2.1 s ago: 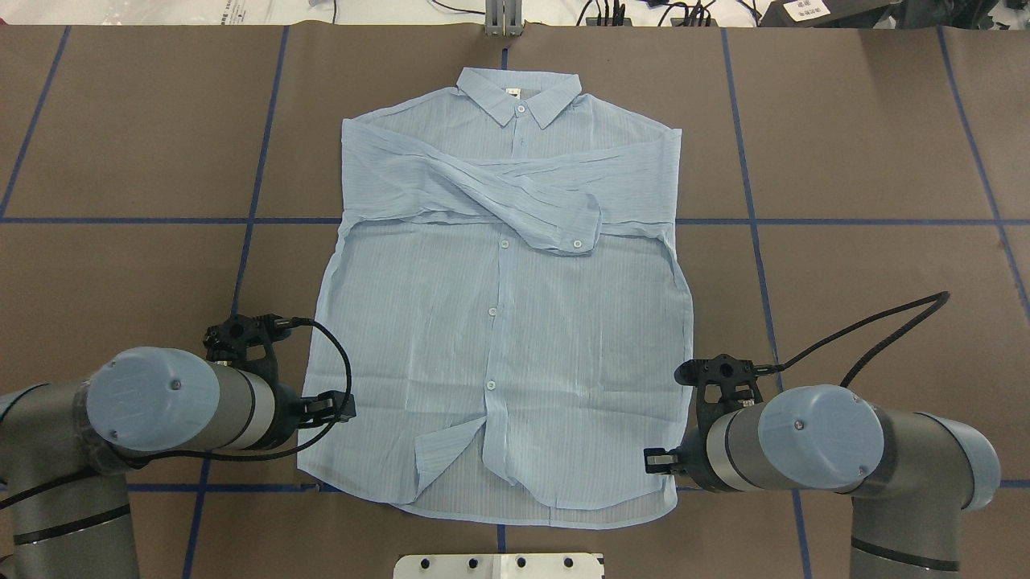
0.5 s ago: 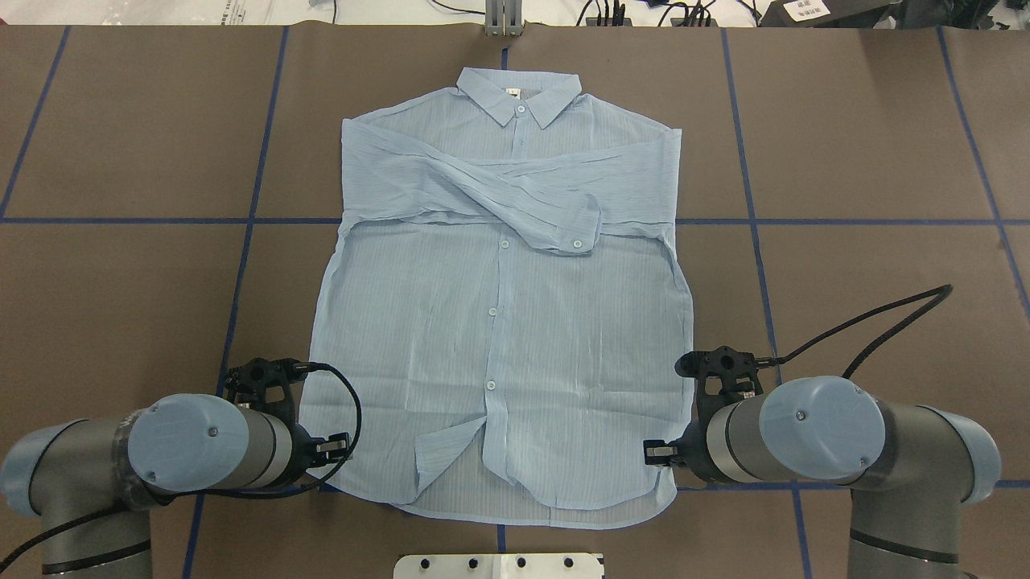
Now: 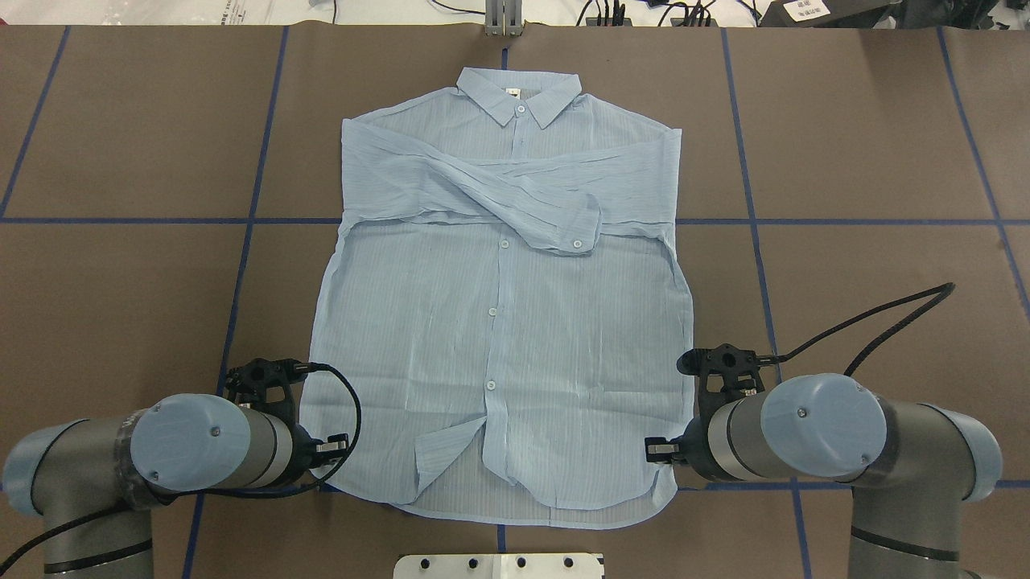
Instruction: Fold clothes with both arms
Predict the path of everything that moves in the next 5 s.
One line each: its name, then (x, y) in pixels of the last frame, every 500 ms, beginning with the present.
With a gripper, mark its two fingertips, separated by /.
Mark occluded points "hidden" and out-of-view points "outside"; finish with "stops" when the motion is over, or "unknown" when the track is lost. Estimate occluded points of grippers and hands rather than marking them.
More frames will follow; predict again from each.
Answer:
light blue button-up shirt: (504, 306) (504, 306) (504, 303) (506, 280) (507, 235) (508, 195) (511, 186) stops
robot's left gripper: (306, 459)/(334, 454) (320, 455)/(320, 455) (324, 442)/(325, 442) (320, 381)/(321, 381) (332, 276)/(332, 276) (341, 195)/(341, 194) (353, 125)/(354, 125) (352, 106)/(353, 106) (357, 108)/(358, 108) (350, 113)/(360, 109) (322, 121)/(368, 101)
robot's right gripper: (668, 456)/(668, 456) (667, 453)/(667, 453) (672, 423)/(672, 423) (685, 354)/(685, 354) (685, 252)/(685, 252) (696, 152)/(696, 152) (688, 109)/(688, 109) (703, 109)/(703, 109) (696, 108)/(696, 108) (679, 114)/(683, 115) (657, 131)/(698, 139)

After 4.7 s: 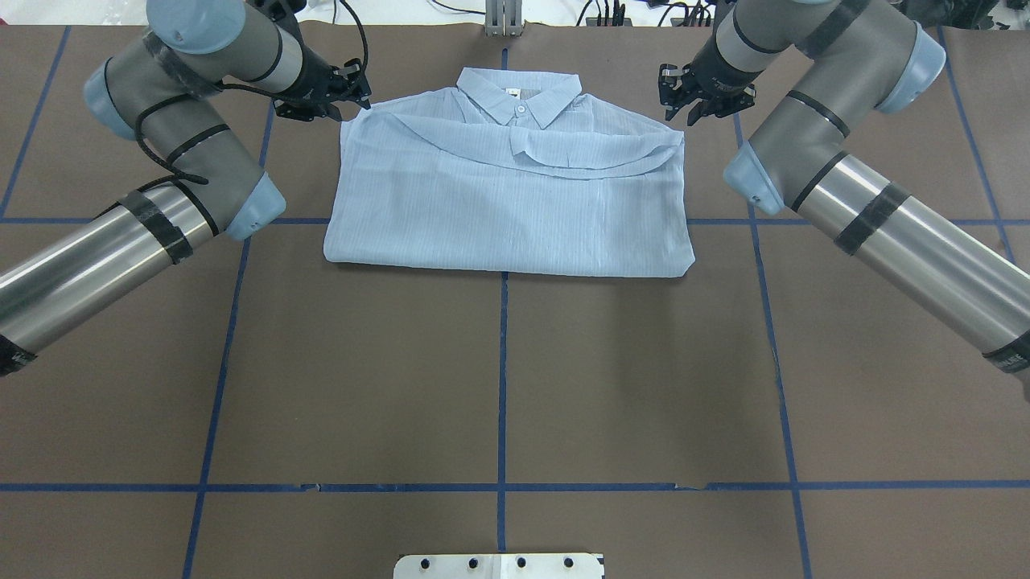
light blue button-up shirt: (510, 180) (510, 180) (510, 180) (510, 180) (510, 180) (520, 189) (536, 204) (595, 271) (630, 350) (636, 385) (636, 386)
robot's left gripper: (342, 115)/(364, 106) (320, 121)/(369, 100) (322, 117)/(372, 97) (323, 118)/(373, 97) (323, 118)/(373, 97) (319, 121)/(368, 101) (316, 122)/(365, 102) (307, 126)/(356, 105) (302, 130)/(352, 109) (342, 169)/(392, 148) (400, 248)/(452, 223)
robot's right gripper: (669, 116)/(688, 120) (650, 160)/(701, 169) (652, 243)/(705, 250) (659, 254)/(696, 258) (670, 256)/(699, 260) (681, 260)/(687, 261) (702, 284)/(703, 284) (771, 399)/(772, 399) (753, 573)/(757, 573) (676, 518)/(717, 521) (656, 381)/(719, 397)

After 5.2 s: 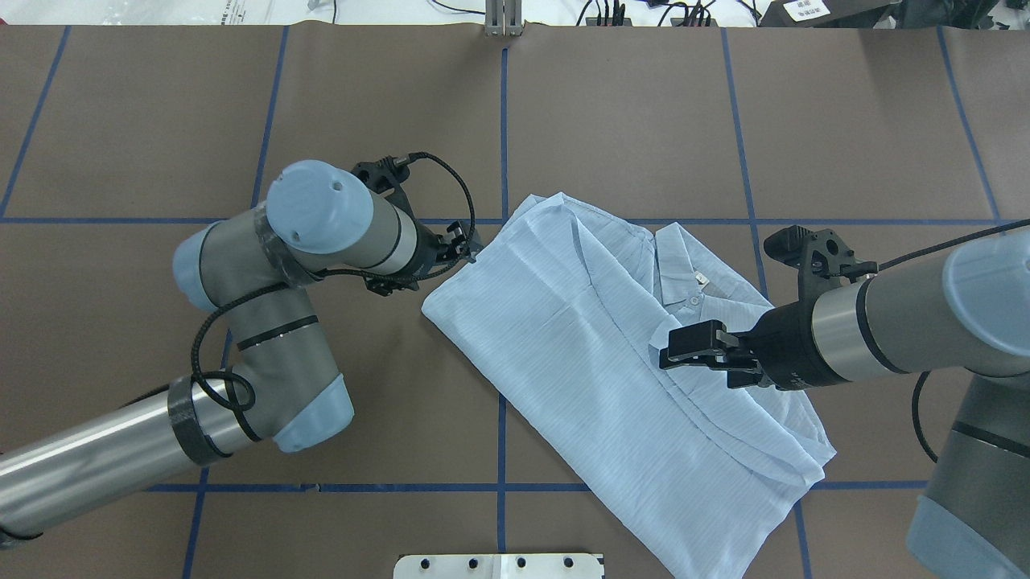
light blue button-up shirt: (636, 386) (636, 386) (636, 386) (636, 386) (629, 381) (560, 335) (535, 282) stops
robot's left gripper: (416, 281)/(468, 256) (421, 322)/(469, 302) (422, 325)/(461, 308) (436, 320)/(453, 313) (437, 290)/(438, 290) (403, 192)/(404, 192) (438, 116)/(439, 116) (407, 97)/(427, 90) (318, 102)/(371, 85) (299, 166)/(359, 151) (299, 192)/(360, 177)
robot's right gripper: (662, 361)/(725, 379) (665, 351)/(726, 369) (665, 349)/(727, 368) (668, 345)/(730, 364) (672, 338)/(733, 357) (681, 318)/(742, 339) (684, 312)/(744, 333) (670, 311)/(729, 331) (637, 310)/(698, 325) (589, 363)/(653, 359) (547, 403)/(608, 388)

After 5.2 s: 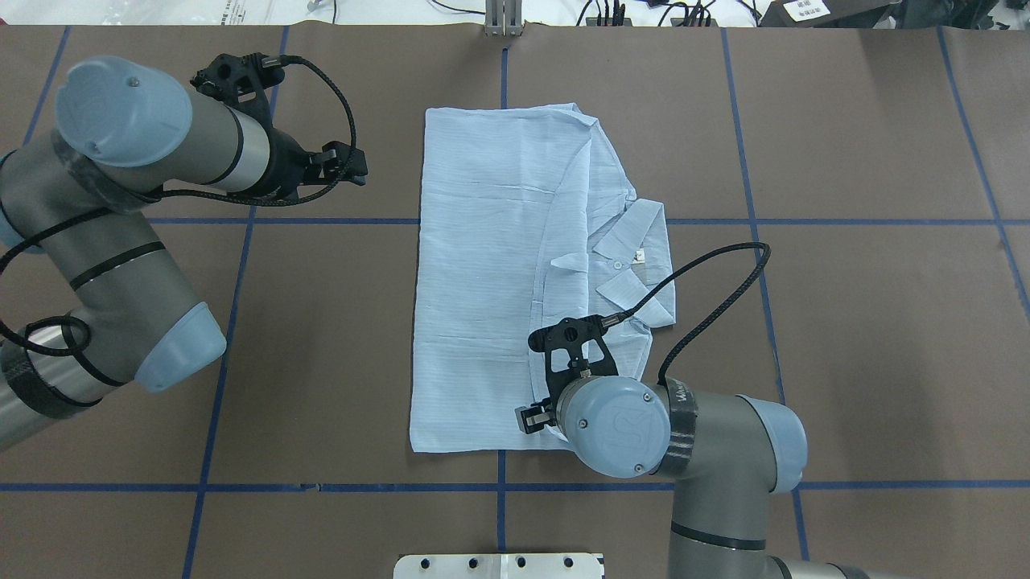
robot's left gripper: (299, 193)/(360, 178) (298, 197)/(359, 183) (300, 200)/(360, 186) (313, 215)/(372, 201) (323, 223)/(382, 210) (326, 224)/(384, 210) (357, 269)/(415, 252) (406, 382)/(462, 359) (408, 414)/(461, 391) (405, 428)/(452, 408) (407, 443)/(449, 426)
robot's right gripper: (541, 408)/(602, 391) (540, 416)/(598, 398) (539, 418)/(597, 400) (572, 406)/(630, 386) (647, 412)/(705, 392) (668, 398)/(730, 379) (633, 380)/(697, 364) (613, 382)/(680, 377) stops

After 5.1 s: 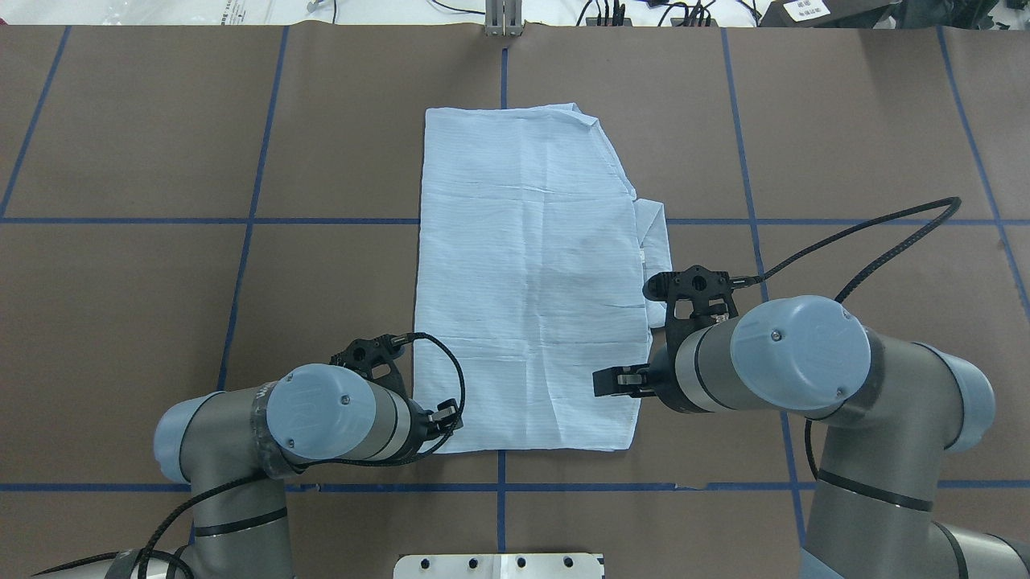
robot's left gripper: (408, 443)/(448, 427) (420, 440)/(438, 433) (432, 434)/(433, 434) (434, 427)/(434, 427) (434, 426)/(434, 426) (434, 426)/(434, 425) (433, 423)/(433, 423) stops
robot's right gripper: (608, 386)/(674, 383) (608, 386)/(675, 382) (607, 388)/(674, 388) (571, 400)/(634, 424) (574, 399)/(630, 434) (581, 413)/(635, 450) (572, 425)/(626, 461) (572, 432)/(625, 467) (572, 432)/(621, 464) (575, 433)/(619, 462) (577, 435)/(612, 459)

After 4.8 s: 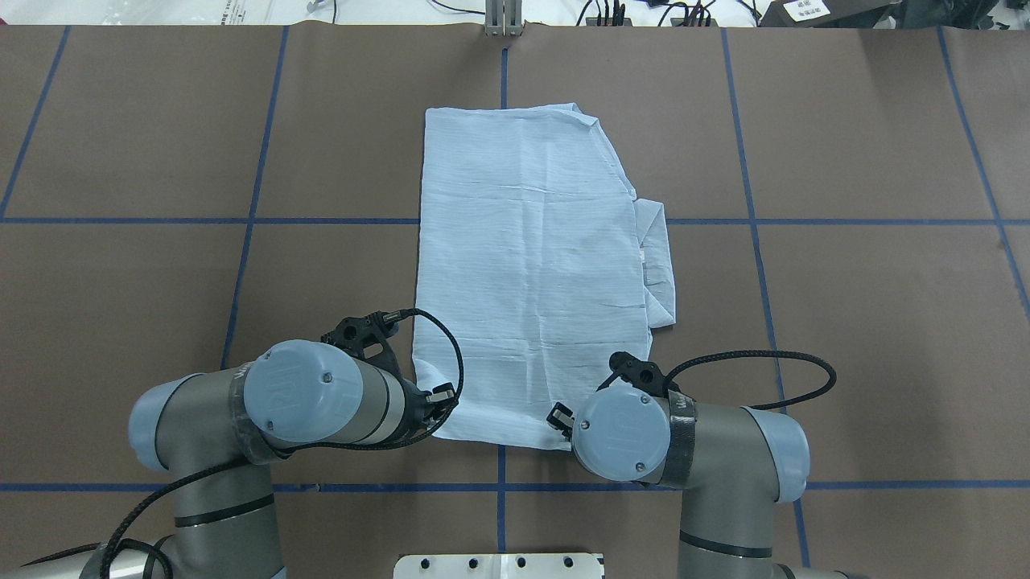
light blue button-up shirt: (533, 278) (533, 277) (533, 276) (533, 275) (528, 288) (520, 346) (519, 337) (521, 309) (520, 296) stops
robot's left gripper: (430, 418)/(430, 418) (428, 413)/(428, 413) (427, 411)/(428, 411) (430, 402)/(431, 402) (418, 417)/(419, 417) (393, 473)/(394, 473) (403, 399)/(403, 398) (409, 268)/(409, 268) (426, 224)/(426, 224) (424, 215)/(424, 215) (418, 212)/(418, 212)
robot's right gripper: (575, 433)/(617, 461) (578, 433)/(611, 456) (594, 430)/(597, 431) (583, 412)/(583, 412) (577, 418)/(577, 418) (570, 484)/(571, 485) (576, 429)/(576, 429) (574, 309)/(575, 309) (580, 245)/(581, 245) (562, 229)/(563, 229) (550, 222)/(550, 223)

